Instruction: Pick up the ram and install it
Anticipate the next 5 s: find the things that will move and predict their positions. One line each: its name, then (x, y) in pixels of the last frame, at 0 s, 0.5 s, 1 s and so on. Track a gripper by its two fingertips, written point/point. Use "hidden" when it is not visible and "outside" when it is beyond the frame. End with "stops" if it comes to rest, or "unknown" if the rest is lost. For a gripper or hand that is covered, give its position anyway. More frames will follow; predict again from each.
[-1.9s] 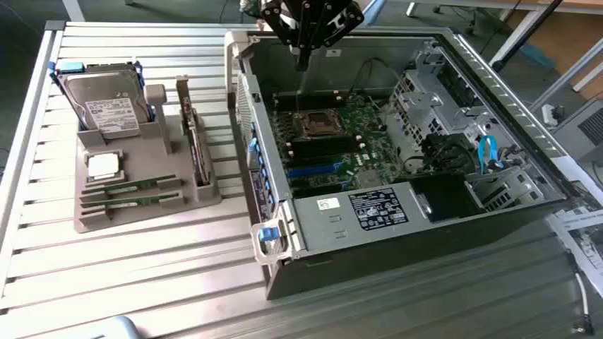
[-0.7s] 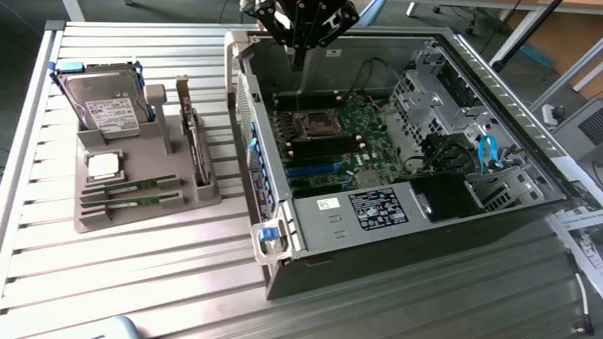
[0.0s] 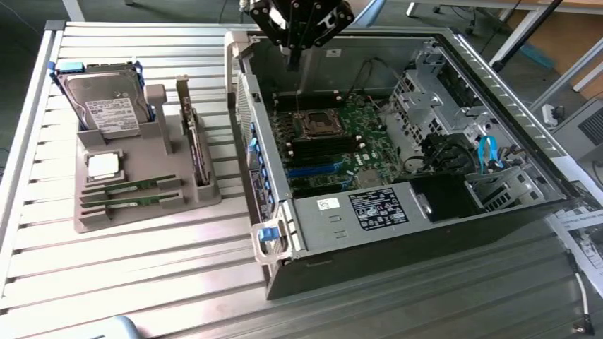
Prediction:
black robot gripper: (290, 70)/(296, 70) (287, 70)/(292, 70) (284, 70)/(290, 70) (282, 70)/(288, 70) (281, 70)/(286, 70) (279, 70)/(285, 70) (277, 70)/(283, 70) (275, 70)/(281, 70) stops

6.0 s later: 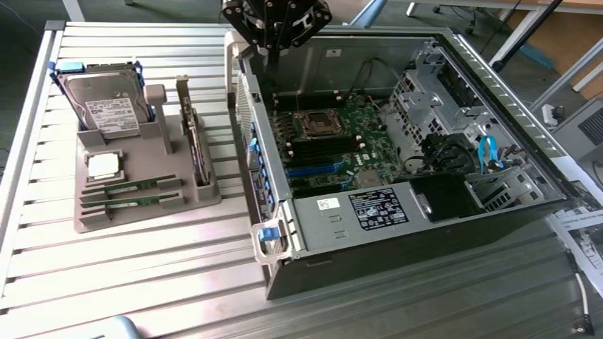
black robot gripper: (269, 71)/(275, 71) (267, 71)/(273, 71) (265, 71)/(270, 71) (262, 71)/(268, 71) (259, 71)/(265, 71) (255, 71)/(261, 71) (251, 71)/(257, 71) (248, 72)/(253, 72) (244, 72)/(250, 72) (241, 72)/(246, 72) (237, 72)/(243, 72)

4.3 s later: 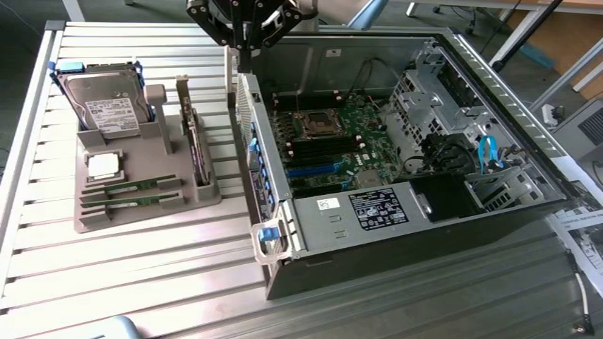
black robot gripper: (242, 72)/(248, 72) (239, 72)/(244, 72) (235, 72)/(241, 72) (232, 72)/(237, 72) (228, 72)/(233, 72) (224, 72)/(230, 72) (221, 72)/(227, 72) (218, 73)/(224, 73) (215, 73)/(221, 73) (211, 73)/(217, 73) (207, 73)/(213, 73)

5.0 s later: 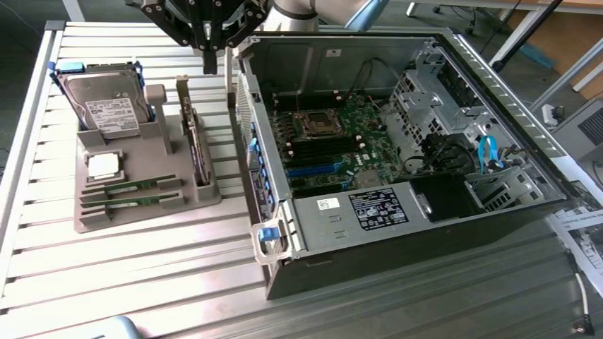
black robot gripper: (207, 73)/(213, 73) (204, 73)/(210, 73) (201, 73)/(206, 73) (198, 73)/(203, 73) (195, 73)/(200, 73) (191, 74)/(197, 74) (187, 74)/(193, 74) (184, 74)/(189, 74) (180, 74)/(186, 74) (177, 74)/(183, 74) (173, 74)/(179, 74)

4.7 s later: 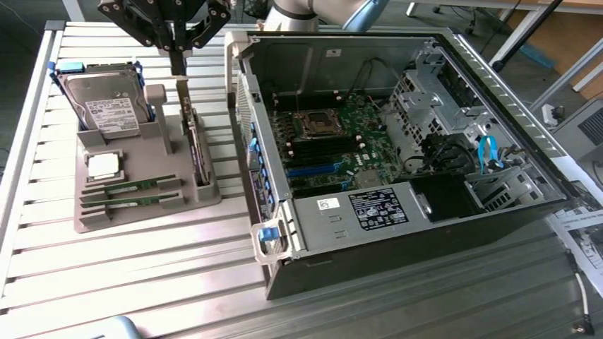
black robot gripper: (176, 74)/(182, 74) (171, 74)/(177, 74) (166, 74)/(172, 74) (161, 74)/(167, 74) (156, 75)/(161, 75) (151, 75)/(157, 75) (148, 75)/(153, 75) stops

